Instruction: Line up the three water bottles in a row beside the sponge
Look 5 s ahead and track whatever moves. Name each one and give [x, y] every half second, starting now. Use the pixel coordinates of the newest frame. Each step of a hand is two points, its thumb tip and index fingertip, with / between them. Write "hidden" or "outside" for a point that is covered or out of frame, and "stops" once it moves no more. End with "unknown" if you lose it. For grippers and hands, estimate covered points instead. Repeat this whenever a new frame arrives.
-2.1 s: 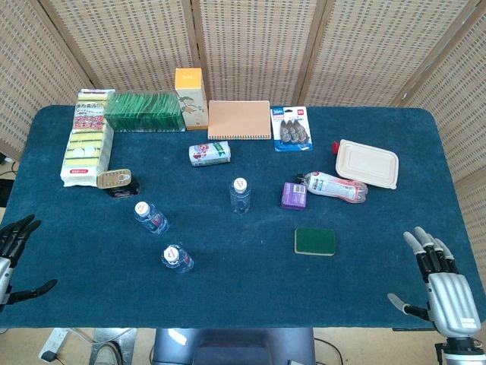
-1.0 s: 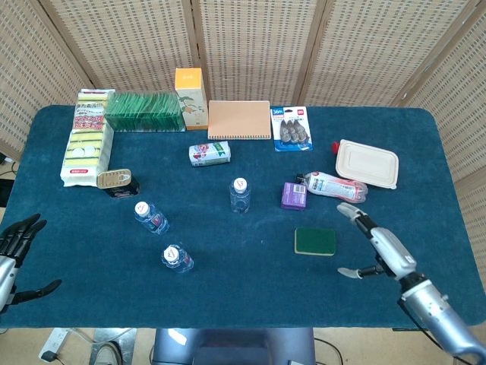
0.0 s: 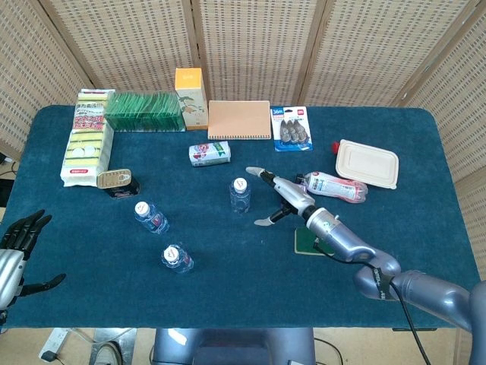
clear water bottle with white cap: [240, 196] [240, 196] [244, 199] [260, 209] [287, 221] [273, 225] [276, 231] [279, 234] stops
left robot hand: [65, 275]/[52, 216] [62, 271]/[47, 213] [60, 271]/[43, 212] [62, 273]/[47, 214] [71, 278]/[59, 218] [68, 277]/[55, 217] [67, 277]/[55, 218] [67, 279]/[54, 219] [74, 285]/[64, 224] [94, 296]/[93, 233] [125, 299]/[126, 236]
right robot hand: [255, 223]/[247, 170] [238, 217]/[234, 168] [231, 213]/[229, 187] [240, 218]/[244, 206] [267, 231]/[270, 220] [254, 234]/[257, 222] [258, 241]/[254, 213] [271, 245]/[263, 194] [308, 261]/[305, 199] [373, 297]/[374, 233] [402, 291]/[414, 236]

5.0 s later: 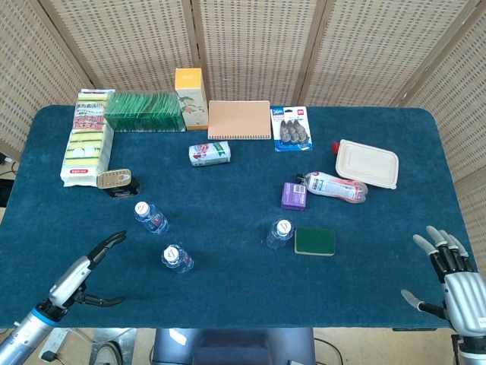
clear water bottle with white cap: [178, 259] [178, 259] [178, 259] [180, 257] [188, 255] [194, 252] [206, 241] [235, 230] [244, 229] [240, 231] [236, 232]
left robot hand: [125, 299]/[126, 236] [152, 292]/[156, 233] [183, 282]/[188, 232] [198, 264]/[203, 243] [212, 251]/[214, 239] [212, 250]/[215, 241] [224, 239]/[227, 230] [254, 229]/[257, 221] [264, 227]/[268, 217] [260, 228]/[267, 204] [235, 228]/[236, 183]
right robot hand: [402, 291]/[414, 236] [405, 288]/[420, 233] [409, 288]/[426, 233] [412, 287]/[431, 232] [416, 286]/[437, 231] [419, 286]/[442, 231] [419, 285]/[442, 230] [420, 285]/[444, 229] [419, 285]/[443, 230] [418, 286]/[441, 230] [414, 288]/[436, 232]

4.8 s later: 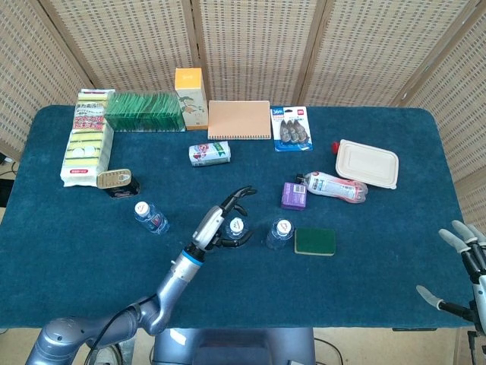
clear water bottle with white cap: [152, 218] [152, 218] [152, 218] [152, 218] [152, 218] [154, 217] [166, 223] [190, 226] [207, 228] [209, 229] [205, 231]
left robot hand: [251, 232]/[257, 192] [210, 222]/[204, 170] [166, 214]/[153, 157] [133, 224]/[120, 173] [149, 230]/[137, 185] [162, 223]/[162, 196] [176, 227]/[179, 214] [199, 231]/[202, 219] [215, 234]/[219, 221] [218, 236]/[222, 214] [214, 239]/[219, 204]
right robot hand: [417, 287]/[440, 230] [411, 290]/[432, 234] [404, 293]/[424, 237] [400, 293]/[417, 237] [402, 293]/[420, 237] [404, 292]/[422, 235] [404, 292]/[422, 236] [407, 292]/[425, 235] stops

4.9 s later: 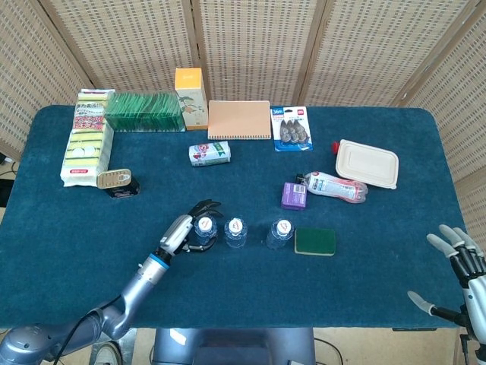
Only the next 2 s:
clear water bottle with white cap: [206, 231] [201, 230] [196, 227] stops
left robot hand: [216, 238]/[221, 204] [209, 242]/[213, 203] [202, 245]/[204, 202] [189, 244]/[186, 197] [175, 243]/[171, 192]

